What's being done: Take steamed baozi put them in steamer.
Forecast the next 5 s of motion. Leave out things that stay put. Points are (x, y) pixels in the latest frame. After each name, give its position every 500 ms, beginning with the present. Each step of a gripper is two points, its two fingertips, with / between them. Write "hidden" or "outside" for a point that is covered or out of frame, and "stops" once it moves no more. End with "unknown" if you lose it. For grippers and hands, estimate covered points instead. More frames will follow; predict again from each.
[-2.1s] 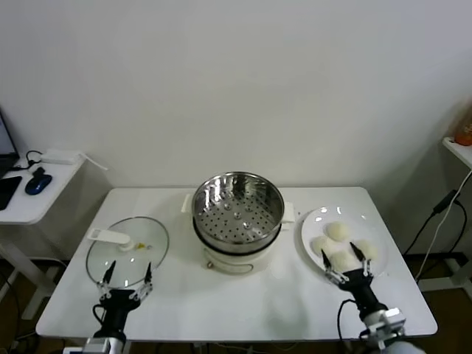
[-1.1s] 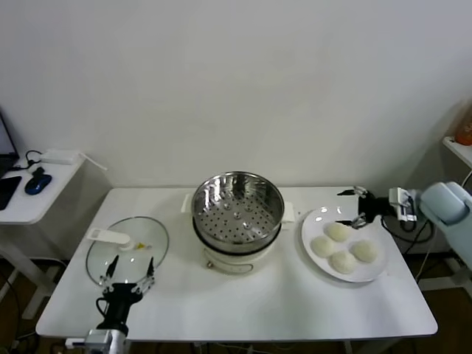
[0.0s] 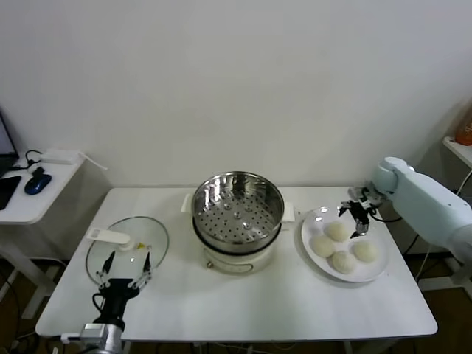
white steamed baozi: (338, 232) (338, 232) (338, 232) (337, 230) (336, 218) (315, 187) (272, 180) (243, 187) (237, 195) stops
robot's left gripper: (113, 249)/(147, 250) (113, 251)/(147, 252) (114, 252)/(147, 253) (114, 253)/(148, 254) (113, 255)/(146, 256) (114, 255)/(147, 256) (111, 254)/(145, 255) (106, 256)/(141, 256) (105, 259)/(140, 259) stops
robot's right gripper: (340, 217)/(350, 239) (337, 219)/(346, 241) (335, 221)/(343, 241) (335, 221)/(342, 240) (331, 207)/(340, 225) (304, 173)/(320, 191) (253, 173)/(276, 180) (226, 185)/(249, 186) (229, 195)/(251, 195) (228, 198)/(251, 199) (229, 193)/(254, 193)

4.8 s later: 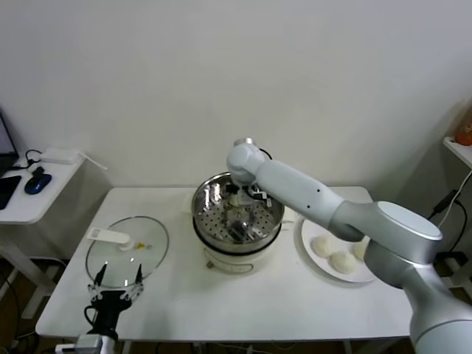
white steamed baozi: (322, 246) (322, 246) (322, 246) (322, 246) (322, 246) (322, 246) (322, 246) (323, 245) (322, 227) (301, 190) (260, 179)
robot's right gripper: (228, 197)/(253, 197) (237, 182)/(264, 184) (293, 178)/(313, 200) (332, 203)/(342, 228) (327, 222)/(334, 246) (322, 230)/(328, 253) (321, 235)/(326, 257) (322, 235)/(327, 254) (321, 217)/(326, 237) (299, 175)/(304, 196) (257, 167)/(261, 187)

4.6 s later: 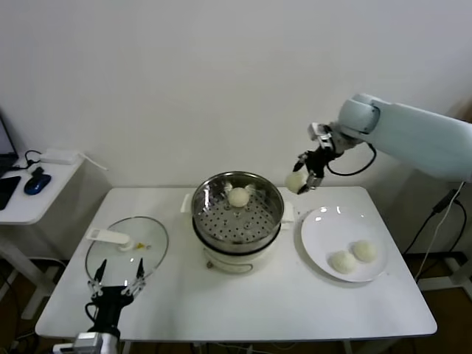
white steamed baozi: (296, 182) (251, 178) (229, 195) (212, 210) (211, 213) stops
robot's left gripper: (105, 258)/(140, 256) (103, 259)/(139, 258) (102, 251)/(139, 251) (100, 252)/(138, 251) (100, 252)/(137, 252) (100, 253)/(137, 252) (101, 251)/(138, 251) (98, 253)/(135, 252) (96, 258)/(134, 257) stops
robot's right gripper: (292, 170)/(297, 191) (248, 170)/(252, 190) (217, 191)/(221, 211) (212, 200)/(215, 219) (211, 202)/(215, 222) (213, 199)/(219, 222) (254, 182)/(263, 207) (321, 197)/(331, 223) (341, 229)/(352, 255) (343, 244)/(354, 269) (339, 248)/(350, 272)

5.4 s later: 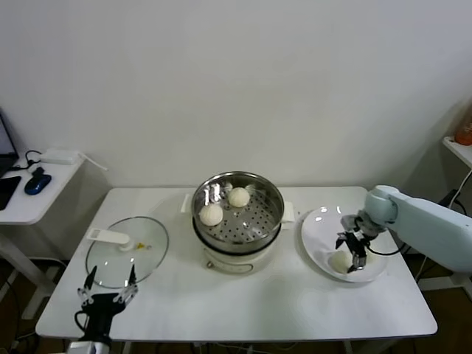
white steamed baozi: (342, 262) (342, 261) (341, 259) (333, 239) (310, 227) (279, 228) (249, 228) (237, 231) stops
robot's left gripper: (95, 264)/(132, 262) (94, 265)/(131, 263) (94, 265)/(131, 262) (95, 265)/(132, 263) (95, 268)/(132, 266) (95, 268)/(131, 266) (95, 271)/(132, 269) (96, 272)/(132, 271) (96, 273)/(132, 271) (96, 274)/(132, 272) (99, 266)/(135, 265)
robot's right gripper: (338, 247)/(349, 272) (338, 250)/(348, 271) (338, 250)/(347, 270) (333, 233)/(344, 253) (298, 196)/(317, 212) (246, 195)/(268, 205) (226, 218)/(249, 221) (228, 231)/(251, 233) (226, 234)/(251, 236) (224, 226)/(253, 229) (254, 190)/(281, 203)

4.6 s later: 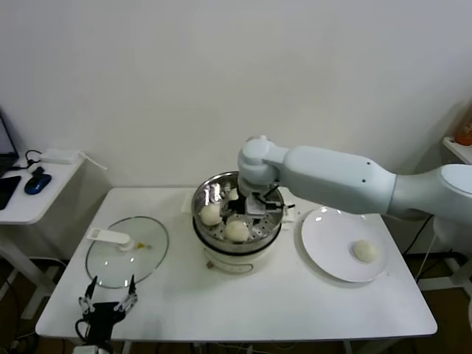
white steamed baozi: (364, 251) (364, 251) (364, 251) (364, 251) (364, 251) (363, 251) (363, 250) (350, 230) (330, 197) (286, 184) (263, 197)
robot's left gripper: (96, 274)/(132, 272) (101, 263)/(137, 262) (107, 258)/(142, 258) (105, 263)/(141, 262) (104, 265)/(139, 265) (104, 266)/(139, 266) (103, 266)/(139, 265) (103, 265)/(139, 264) (107, 261)/(143, 261) (113, 256)/(149, 256) (111, 254)/(147, 253)
robot's right gripper: (226, 222)/(255, 225) (265, 184)/(290, 201) (338, 189)/(349, 215) (369, 221)/(379, 247) (370, 233)/(378, 258) (362, 238)/(368, 262) (362, 241)/(366, 260) (360, 235)/(364, 253) (330, 193)/(334, 211) (287, 172)/(291, 191) (258, 187)/(263, 206)

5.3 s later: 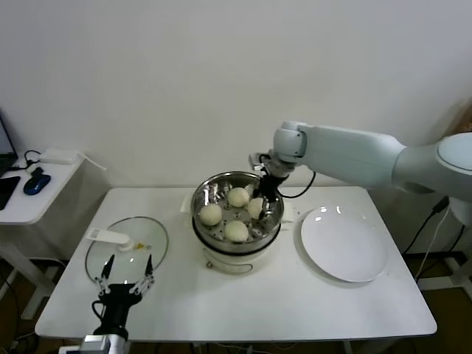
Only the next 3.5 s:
robot's left gripper: (112, 253)/(149, 252) (115, 252)/(151, 251) (115, 252)/(150, 252) (113, 251)/(149, 250) (105, 243)/(142, 242) (107, 241)/(144, 241) (110, 244)/(146, 244) (108, 247)/(143, 246)
robot's right gripper: (256, 197)/(261, 217) (259, 204)/(264, 223) (258, 205)/(264, 226) (255, 195)/(261, 218) (258, 173)/(260, 198) (281, 152)/(272, 177) (314, 155)/(292, 173) (332, 201)/(306, 210)

